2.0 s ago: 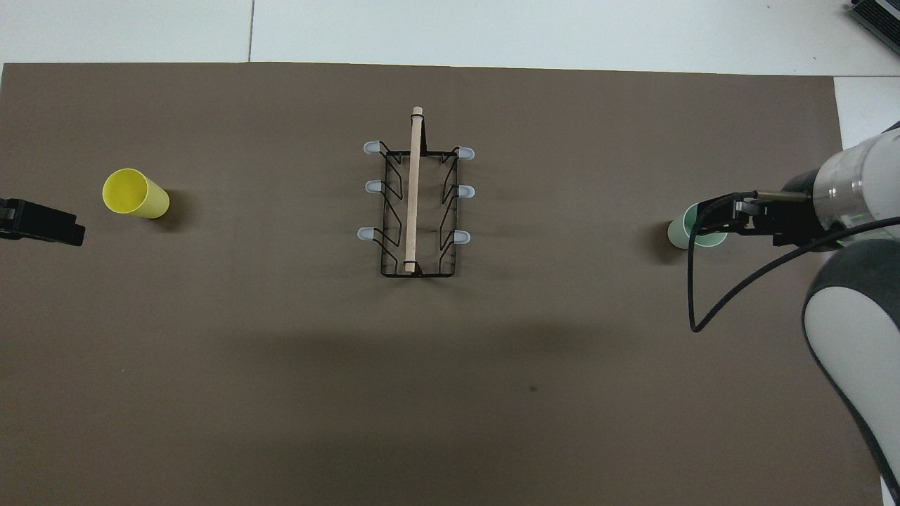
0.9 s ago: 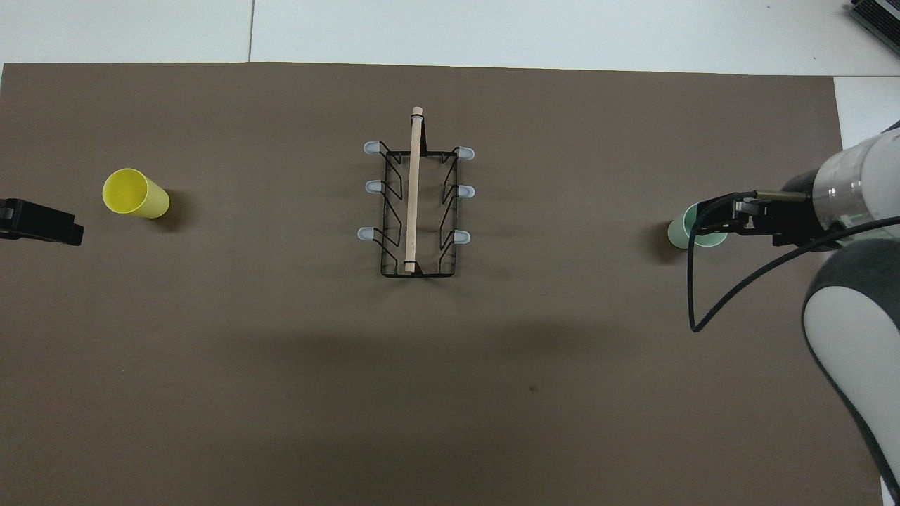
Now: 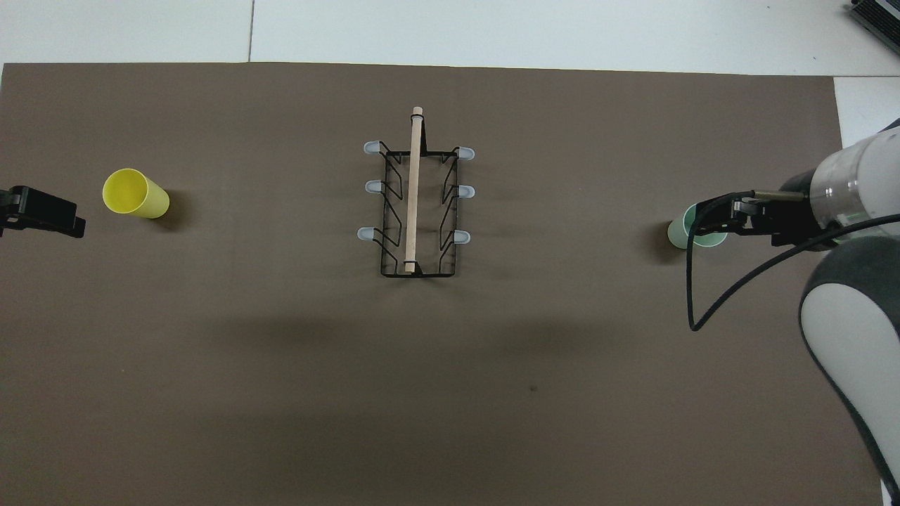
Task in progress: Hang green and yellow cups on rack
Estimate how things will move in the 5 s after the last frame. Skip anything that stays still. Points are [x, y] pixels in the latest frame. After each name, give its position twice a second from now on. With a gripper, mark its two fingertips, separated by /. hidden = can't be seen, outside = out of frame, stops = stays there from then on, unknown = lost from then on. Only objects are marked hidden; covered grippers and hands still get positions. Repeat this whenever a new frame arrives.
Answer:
yellow cup: [136, 194] [136, 194] [136, 194] [136, 194] [136, 194] [138, 194] [139, 194] [140, 194] [142, 190] [136, 181] [133, 166]
robot's left gripper: [77, 224]/[1, 225] [59, 197]/outside [62, 171]/[3, 198] [89, 155]/[55, 201] [81, 139]/[74, 192] [92, 152]/[100, 199] [121, 179]/[135, 218] [134, 183]/[150, 221] [150, 179]/[169, 214] [146, 163]/[161, 194] [144, 143]/[154, 184]
robot's right gripper: [773, 237]/[702, 227] [800, 245]/[725, 243] [865, 239]/[790, 260] [866, 221]/[806, 269] [803, 209]/[786, 270] [767, 201]/[767, 260] [722, 197]/[727, 251] [700, 199]/[704, 250] [686, 198]/[691, 248] [677, 197]/[682, 246] [673, 202]/[677, 251]

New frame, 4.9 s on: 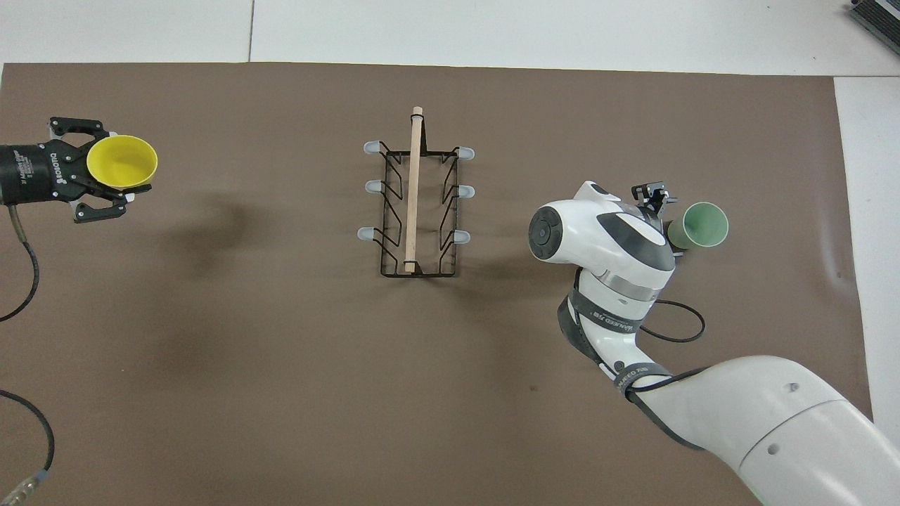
yellow cup: [122, 162] [176, 184] [209, 198] [278, 207] [318, 200] [322, 197] [339, 212] [371, 233] hidden hidden [377, 239]
green cup: [699, 226] [699, 226] [699, 226] [704, 225] [711, 226] [712, 224] [715, 216] [710, 200] hidden hidden [582, 157]
robot's left gripper: [138, 144]/[150, 184] [186, 156]/[185, 200] [253, 172]/[240, 213] [299, 175]/[279, 212] [315, 165]/[289, 199] [341, 181]/[314, 212] [357, 204]/[331, 236] [373, 210]/[335, 253] [342, 193]/[297, 235] [264, 164]/[212, 202] [200, 158]/[140, 189]
robot's right gripper: [672, 200]/[677, 249] [680, 201]/[688, 249] [685, 202]/[696, 248] [694, 203]/[706, 249] [704, 209]/[712, 242] [706, 206]/[715, 240] [706, 193]/[709, 229] [701, 179]/[690, 218] [683, 171]/[668, 211] [634, 168]/[612, 205] [596, 144]/[568, 180]

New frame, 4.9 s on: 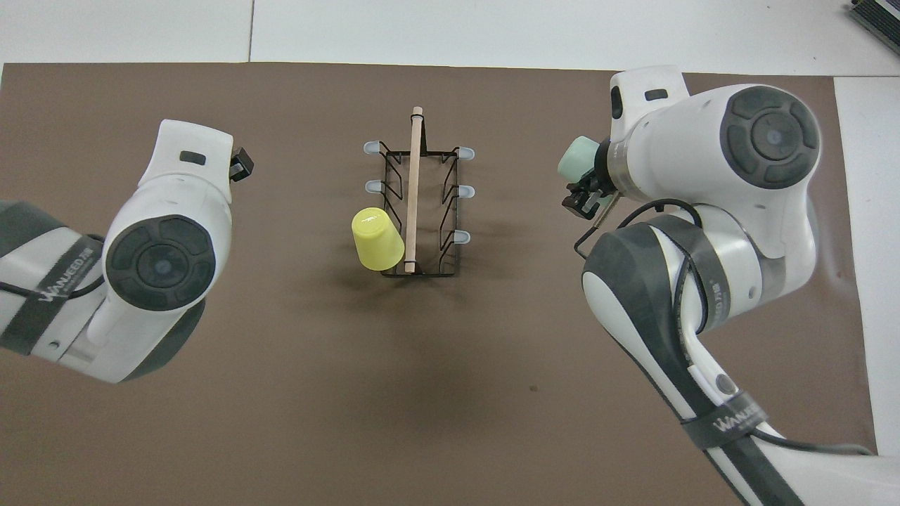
green cup: [582, 162] [580, 136] [572, 120] [520, 150] [476, 180] [469, 193] [456, 214] [449, 227] [454, 242] stops
robot's left gripper: [214, 160]/[155, 192] [140, 160]/[75, 183] [106, 178]/[38, 193] [100, 204]/[32, 213] [62, 199]/outside [67, 211]/outside [64, 233]/outside [67, 243]/outside [75, 246]/outside stops
robot's right gripper: [599, 149]/[572, 185] [587, 119]/[559, 157] [573, 106]/[548, 145] [524, 125]/[494, 161] [473, 164]/[443, 198] [471, 175]/[441, 208] [455, 192]/[427, 222] [451, 213]/[424, 242] [455, 226]/[430, 255] [457, 229]/[432, 258] [469, 228]/[434, 269]

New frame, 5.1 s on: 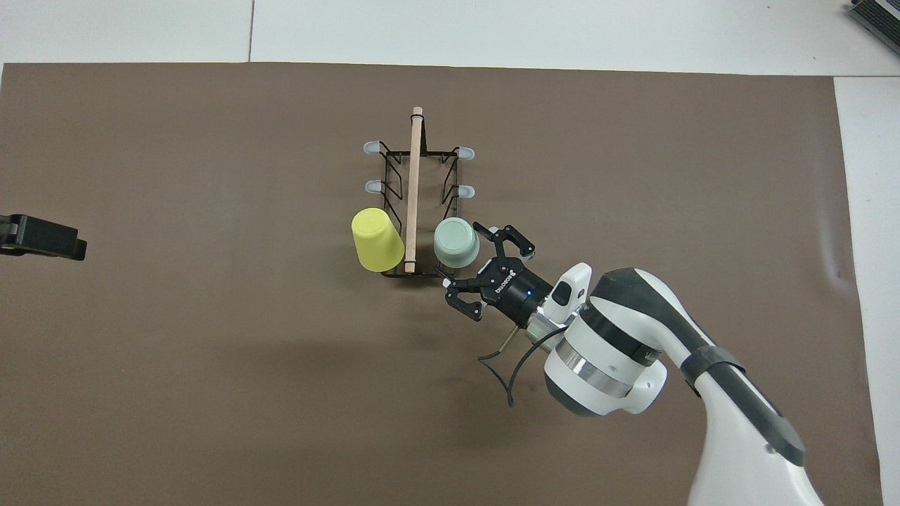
robot's right gripper: [471, 228]/[436, 267] [470, 221]/[430, 260] [490, 212]/[442, 251] [502, 185]/[463, 234] [506, 174]/[482, 229] [527, 168]/[510, 224] [560, 175]/[556, 233] [585, 206]/[587, 264] [638, 220]/[626, 276] [672, 229]/[644, 274] [698, 243]/[658, 277]

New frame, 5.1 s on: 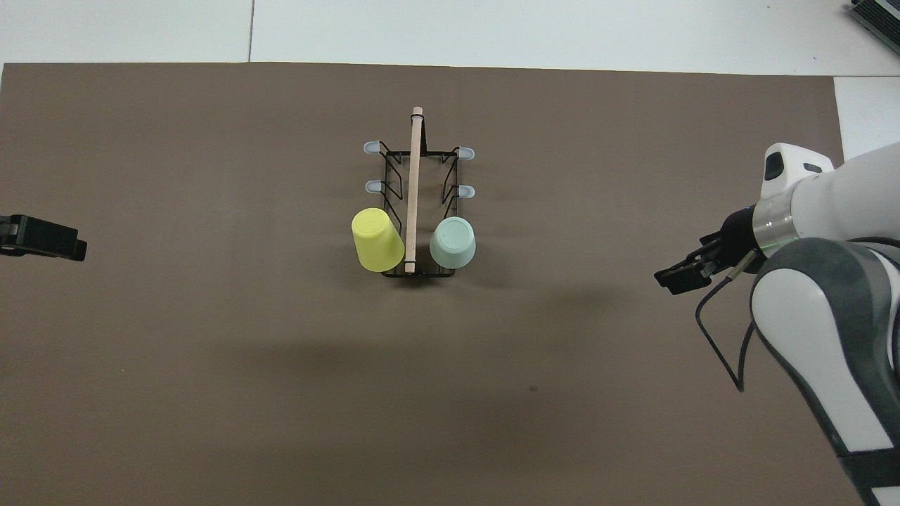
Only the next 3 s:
robot's right gripper: [704, 245]/[662, 277] [739, 250]/[693, 276] [746, 259]/[689, 270] [747, 257]/[687, 262] [758, 253]/[697, 254] [763, 244]/[701, 244] [768, 244]/[707, 244]

